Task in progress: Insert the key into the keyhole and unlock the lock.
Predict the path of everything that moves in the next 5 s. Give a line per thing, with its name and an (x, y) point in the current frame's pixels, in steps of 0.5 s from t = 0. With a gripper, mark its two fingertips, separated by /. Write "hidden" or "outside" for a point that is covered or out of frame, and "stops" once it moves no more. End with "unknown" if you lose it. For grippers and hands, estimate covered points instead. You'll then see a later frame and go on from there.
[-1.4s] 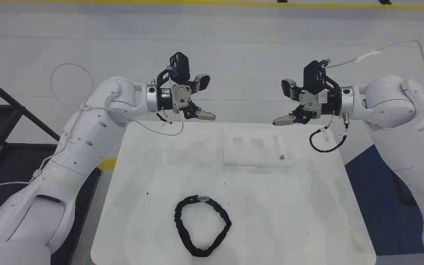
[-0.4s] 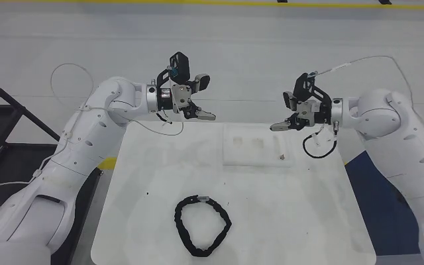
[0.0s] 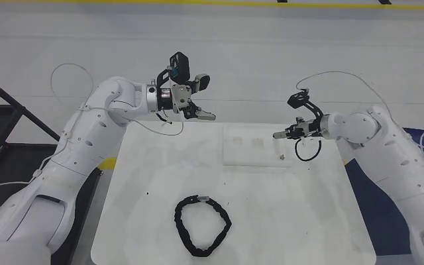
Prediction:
small metal key: (282, 157) (282, 157) (282, 157) (282, 157) (282, 157) (282, 157) (282, 157) (281, 153) (279, 147) (276, 142) (276, 137)
robot's right gripper: (272, 137)/(294, 125) (266, 148)/(293, 146) (263, 153)/(290, 152) (262, 154)/(289, 154) (263, 158)/(289, 157) (275, 158)/(285, 158) (279, 159)/(281, 159) (281, 156)/(281, 156) (281, 146)/(281, 146) (274, 143)/(275, 143) (278, 135)/(278, 135)

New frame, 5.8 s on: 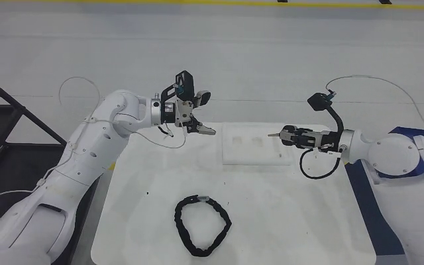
small metal key: (277, 135) (277, 135) (277, 135) (277, 135) (277, 135) (277, 135) (277, 135) (277, 135) (277, 135) (270, 142) (266, 149)
black chain lock: (202, 225) (202, 225) (202, 225) (202, 225) (202, 225) (202, 225) (202, 225) (202, 225) (204, 222) (208, 208) (216, 193)
robot's left gripper: (210, 95)/(215, 135) (210, 140)/(212, 178) (209, 163)/(205, 200) (207, 167)/(202, 203) (207, 161)/(206, 199) (197, 181)/(193, 220) (201, 184)/(197, 220) (203, 194)/(202, 206) (208, 191)/(208, 193) (215, 179)/(215, 181) (229, 163)/(229, 165)
robot's right gripper: (278, 135)/(278, 134) (278, 135)/(278, 134) (278, 135)/(278, 134) (278, 135)/(278, 134) (278, 135)/(278, 134) (278, 135)/(278, 134) (278, 135)/(278, 134) (278, 135)/(278, 134) (278, 135)/(278, 134) (271, 142)/(271, 142) (262, 155)/(262, 155)

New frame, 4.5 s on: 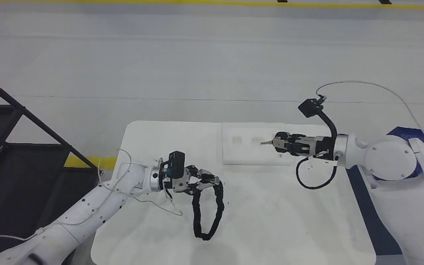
small metal key: (270, 142) (266, 149) (261, 155) (260, 159) (260, 161) (259, 159) (260, 156) (261, 155) (259, 156) stops
black chain lock: (208, 208) (216, 193) (223, 178) (230, 170) (236, 169) (240, 172) (240, 172) (239, 172) stops
robot's left gripper: (215, 179)/(215, 181) (229, 163)/(229, 165) (237, 158)/(237, 160) (234, 150)/(235, 152) (243, 156)/(244, 158) (249, 156)/(249, 159) (247, 154)/(248, 156) stops
robot's right gripper: (271, 142)/(271, 142) (262, 155)/(262, 155) (260, 157)/(261, 157) (259, 158)/(260, 158) (261, 160)/(261, 160) (259, 158)/(259, 158) (261, 155)/(261, 154) (262, 154)/(262, 154) (261, 155)/(261, 155) stops

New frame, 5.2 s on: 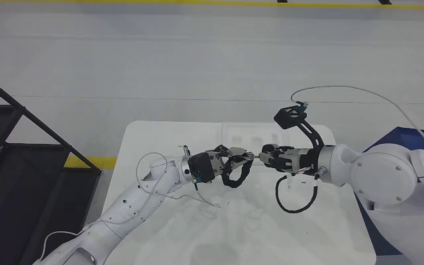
small metal key: (257, 157) (256, 157) (255, 158) (258, 150) (256, 148) (255, 146) (258, 151) (257, 152) (256, 153) stops
robot's right gripper: (258, 156)/(259, 156) (256, 157)/(257, 157) (253, 158)/(254, 158) (244, 168)/(271, 141) (249, 183)/(273, 144) (252, 179)/(274, 137) (247, 190)/(261, 141) (244, 193)/(257, 143) (254, 184)/(261, 135) (256, 165)/(257, 151) (256, 163)/(258, 148)

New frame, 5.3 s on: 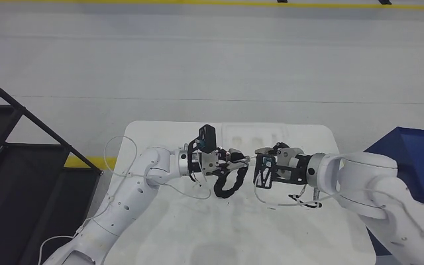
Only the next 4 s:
small metal key: (256, 157) (257, 157) (260, 166) (260, 178) (258, 191) (256, 205) stops
black chain lock: (231, 177) (237, 181) (238, 185) (238, 190) (236, 195) (234, 200) stops
robot's left gripper: (245, 159)/(245, 161) (245, 159)/(246, 161) (247, 163)/(247, 165) (246, 190)/(246, 192) (245, 192)/(245, 212) (230, 122)/(232, 160) (215, 77)/(220, 116) (212, 74)/(217, 113) (212, 74)/(217, 113)
robot's right gripper: (256, 157)/(257, 154) (254, 157)/(254, 156) (254, 157)/(260, 143) (262, 167)/(283, 123) (263, 169)/(283, 127) (263, 163)/(275, 122) (278, 123)/(288, 83) (280, 119)/(290, 81) (280, 119)/(290, 81)

